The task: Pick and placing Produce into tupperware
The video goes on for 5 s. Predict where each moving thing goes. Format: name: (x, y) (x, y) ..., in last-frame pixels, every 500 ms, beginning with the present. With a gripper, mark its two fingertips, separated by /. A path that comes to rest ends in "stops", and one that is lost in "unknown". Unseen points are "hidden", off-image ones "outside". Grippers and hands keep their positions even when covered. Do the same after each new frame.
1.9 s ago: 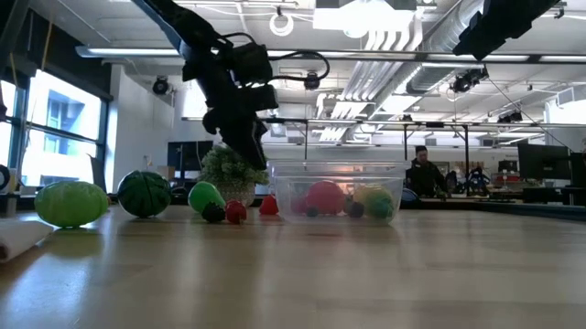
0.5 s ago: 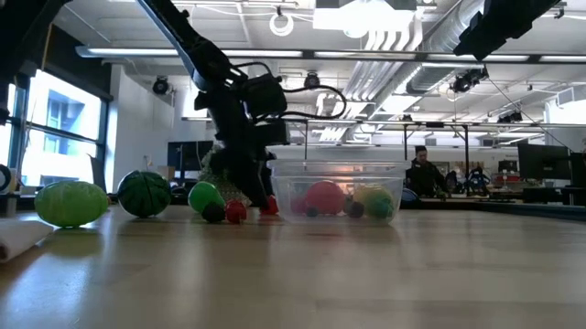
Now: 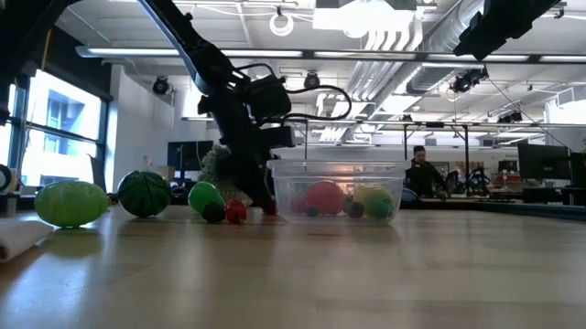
red toy strawberry: (269, 206) (270, 206) (270, 206) (265, 192) (272, 144) (294, 117) (309, 141) (313, 178) (315, 190) (317, 194) (320, 198)
robot's left gripper: (279, 198)/(273, 201) (279, 199)/(274, 202) (278, 199)/(274, 202) (271, 195)/(268, 197) (268, 149)/(267, 149) (308, 90)/(303, 85) (318, 134)/(314, 130) (325, 162)/(320, 159) (314, 178)/(310, 176) (314, 179)/(309, 178) (311, 168)/(307, 162)

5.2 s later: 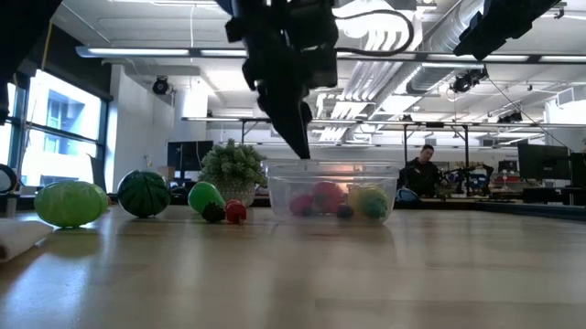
green toy pear: (206, 198) (206, 198) (206, 198) (206, 198) (206, 198) (206, 198) (206, 198) (206, 198) (206, 198) (206, 198) (217, 182)
robot's left gripper: (306, 146)/(302, 137) (244, 140)/(240, 135) (214, 150)/(214, 147) (215, 161)/(214, 158) (217, 160)/(218, 156) (216, 161)/(217, 157) (208, 173)/(205, 171) (208, 185)/(203, 185) (211, 188)/(206, 189) stops

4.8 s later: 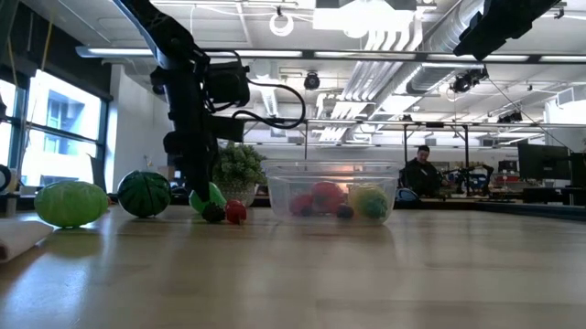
green toy pear: (207, 198) (232, 157) (257, 116) (297, 121) (315, 153) (315, 170) (321, 181) (327, 192) (331, 199) stops
robot's left gripper: (210, 188)/(207, 189) (212, 181)/(210, 180) (247, 119)/(245, 113) (298, 107)/(297, 101) (318, 149)/(317, 147) (310, 160)/(308, 158) (310, 159)/(309, 157) (310, 160)/(309, 157) (301, 124)/(301, 115) (248, 94)/(249, 81) (228, 155)/(223, 150)

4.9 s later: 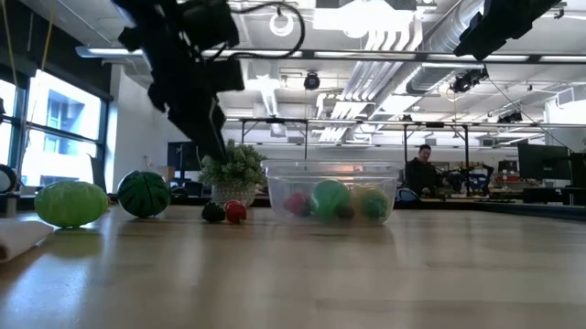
red toy radish with leaves: (229, 207) (229, 207) (229, 207) (229, 207) (229, 207) (229, 207) (229, 207) (230, 207) (230, 207) (236, 191) (254, 150)
robot's left gripper: (229, 147)/(224, 143) (234, 167)/(227, 165) (238, 185)/(232, 185) (243, 198)/(237, 199) (237, 201)/(231, 202) (236, 201)/(230, 203) (236, 201)/(231, 203) (238, 200)/(236, 201) (238, 200)/(237, 200) (241, 197)/(239, 198) (260, 134)/(260, 133)

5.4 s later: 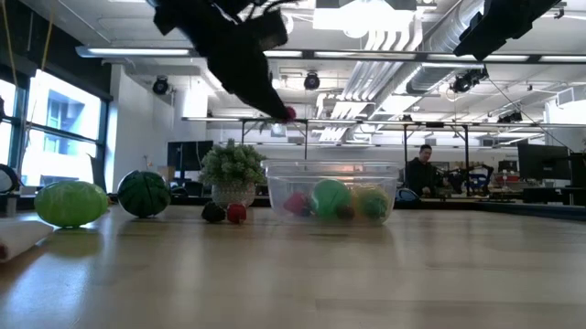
red toy radish with leaves: (281, 116) (296, 166) (299, 181) (296, 190) (292, 201) stops
robot's left gripper: (288, 106)/(288, 104) (305, 156)/(304, 156) (305, 168)/(305, 168) (304, 168)/(303, 169) (301, 149)/(300, 148) (260, 85)/(260, 80) (225, 147)/(224, 143) (219, 165)/(216, 162) (219, 193)/(217, 193) (219, 205)/(216, 205) (219, 205)/(216, 205)

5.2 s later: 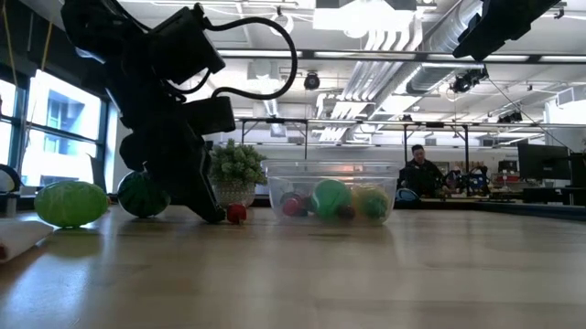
dark toy blackberry: (214, 213) (215, 213) (215, 213) (243, 150) (271, 87) (280, 116) (289, 146) (299, 175) (305, 206) stops
robot's left gripper: (219, 205)/(216, 206) (218, 205)/(217, 205) (219, 205)/(218, 205) (225, 158)/(225, 157) (272, 81)/(272, 79) (303, 125)/(303, 124) (300, 156)/(300, 155) (300, 165)/(300, 165) (299, 164)/(299, 165) (286, 101)/(286, 96) (247, 121)/(248, 117)

